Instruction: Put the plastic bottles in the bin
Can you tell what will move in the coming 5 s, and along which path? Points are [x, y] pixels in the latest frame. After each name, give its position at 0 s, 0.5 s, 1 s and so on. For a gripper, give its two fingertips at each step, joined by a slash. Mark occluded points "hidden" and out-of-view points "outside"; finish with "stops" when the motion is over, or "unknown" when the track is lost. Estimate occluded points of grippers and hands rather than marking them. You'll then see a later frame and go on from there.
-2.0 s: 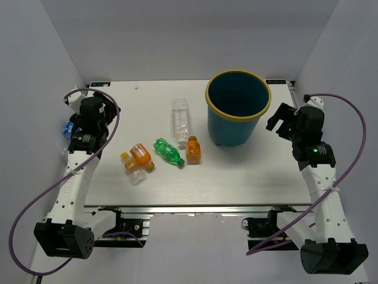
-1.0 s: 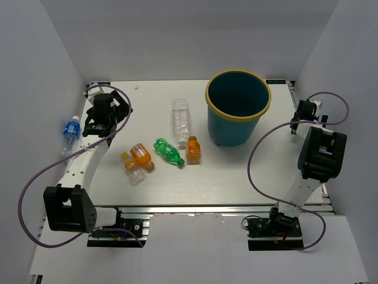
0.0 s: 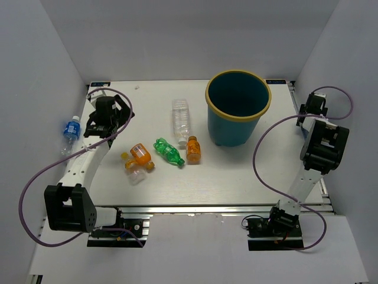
blue-label bottle with blue cap: [308, 127] [318, 77] [245, 80] [229, 106] [228, 108] [227, 109] [227, 109] [227, 109] [227, 109] [228, 109] [231, 109]
small orange bottle: [193, 150] [193, 150] [193, 150] [193, 150] [193, 150] hidden hidden [198, 126] [226, 87] [230, 108] hidden
clear bottle with yellow cap: [133, 169] [133, 169] [133, 169] [133, 169] [133, 169] [133, 169] [133, 169] [133, 169] [133, 169] [133, 168] [130, 158]
robot's left gripper: [113, 122]/[129, 111] [113, 121]/[128, 109] [117, 130]/[132, 118] [115, 134]/[129, 121] [115, 149]/[129, 136] [115, 152]/[129, 138] [117, 157]/[131, 144] [118, 164]/[132, 151] [119, 168]/[133, 155] [124, 174]/[137, 160] [125, 170]/[132, 161]
robot's right gripper: [307, 124]/[319, 126] [315, 83]/[329, 85] [244, 79]/[254, 74] [223, 95]/[242, 84] [187, 146]/[204, 134] [181, 149]/[198, 142] [187, 151]/[198, 148] [183, 138]/[194, 133] [218, 84]/[232, 83] [231, 92]/[252, 91] [272, 116]/[291, 125]

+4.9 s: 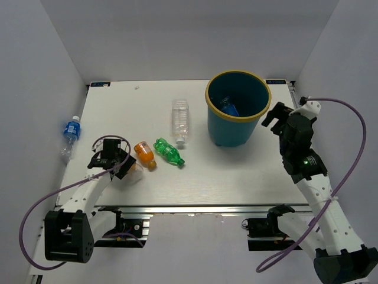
clear bottle with yellow cap: [131, 168] [133, 108] [216, 69] hidden hidden hidden hidden hidden hidden hidden hidden
orange bottle with white label: [145, 154] [148, 153] [146, 153] [143, 156] [139, 159] [135, 166] [142, 138] [190, 104] hidden hidden hidden
robot's left gripper: [127, 171]/[134, 162] [132, 110]/[139, 101] [212, 77]/[225, 72] [201, 81]/[221, 75] [130, 138]/[147, 127] [122, 166]/[137, 155] [129, 156]/[140, 147] [198, 81]/[212, 77] [218, 87]/[237, 86] [163, 123]/[182, 115] [147, 138]/[162, 127]
robot's right gripper: [269, 111]/[289, 119] [281, 135]/[298, 146] [281, 135]/[298, 146] [279, 136]/[296, 147] [279, 137]/[296, 147] [277, 138]/[294, 148] [275, 136]/[293, 145] stops

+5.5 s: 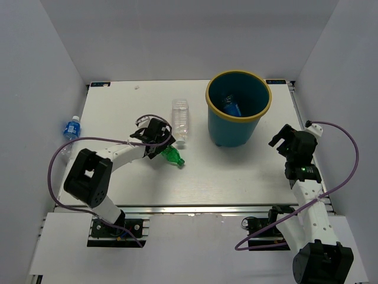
green bottle: [169, 152] [167, 145] [196, 127] [231, 107] [230, 110] stops
blue-label bottle with white cap: [70, 137] [70, 137] [70, 137] [70, 137] [70, 137] [70, 137] hidden hidden hidden [161, 110] [185, 131]
robot's left gripper: [158, 152]/[172, 142] [159, 148]/[169, 141] [201, 82]/[212, 78] [222, 81]/[240, 78] [149, 70]/[171, 64] [78, 110]/[95, 104] [63, 137]/[80, 134] [61, 138]/[76, 135] [68, 133]/[75, 130] [139, 90]/[147, 89] [181, 129]/[186, 133]
robot's right gripper: [275, 137]/[292, 147] [275, 135]/[292, 145] [274, 135]/[291, 145] [273, 137]/[290, 146] [273, 137]/[290, 146] [273, 136]/[290, 145] [273, 137]/[290, 147] [273, 137]/[289, 147] [274, 136]/[290, 145] [285, 132]/[302, 143] [246, 130]/[261, 125]

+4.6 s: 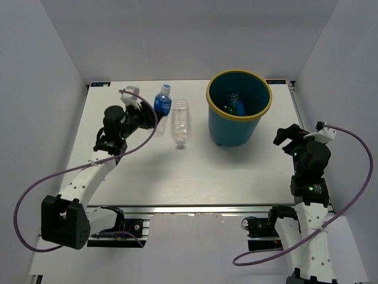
blue-label bottle with white cap: [161, 110] [195, 139] [203, 145] [207, 144] [226, 117] [244, 106] [248, 105] stops
large clear bottle: [180, 122] [180, 122] [180, 122] [180, 122] [180, 122] [180, 122] [180, 122] [181, 117] [178, 102] [183, 82] [228, 76]
robot's left gripper: [157, 111]/[163, 112] [192, 137]/[197, 142] [202, 145]/[206, 150] [201, 143]/[208, 154] [175, 132]/[191, 136] [167, 129]/[184, 128] [171, 130]/[187, 129] [175, 137]/[187, 137] [176, 136]/[184, 135] [170, 97]/[179, 97] [209, 100]/[218, 104]
robot's right gripper: [279, 129]/[298, 137] [225, 143]/[235, 131] [198, 149]/[207, 135] [201, 139]/[208, 130] [238, 67]/[254, 66] [231, 83]/[252, 80] [252, 105]/[274, 105] [251, 116]/[272, 118] [254, 122]/[274, 126] [269, 131]/[288, 141] [269, 136]/[288, 146]

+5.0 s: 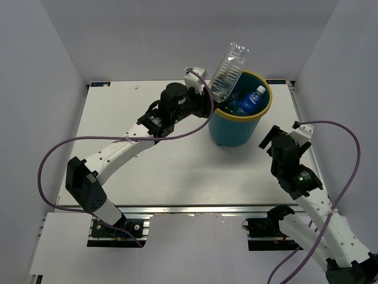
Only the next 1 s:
large clear bottle: [227, 75] [234, 94] [234, 94]
robot's left gripper: [209, 99]/[218, 103] [200, 89]/[219, 97] [135, 119]/[154, 113]

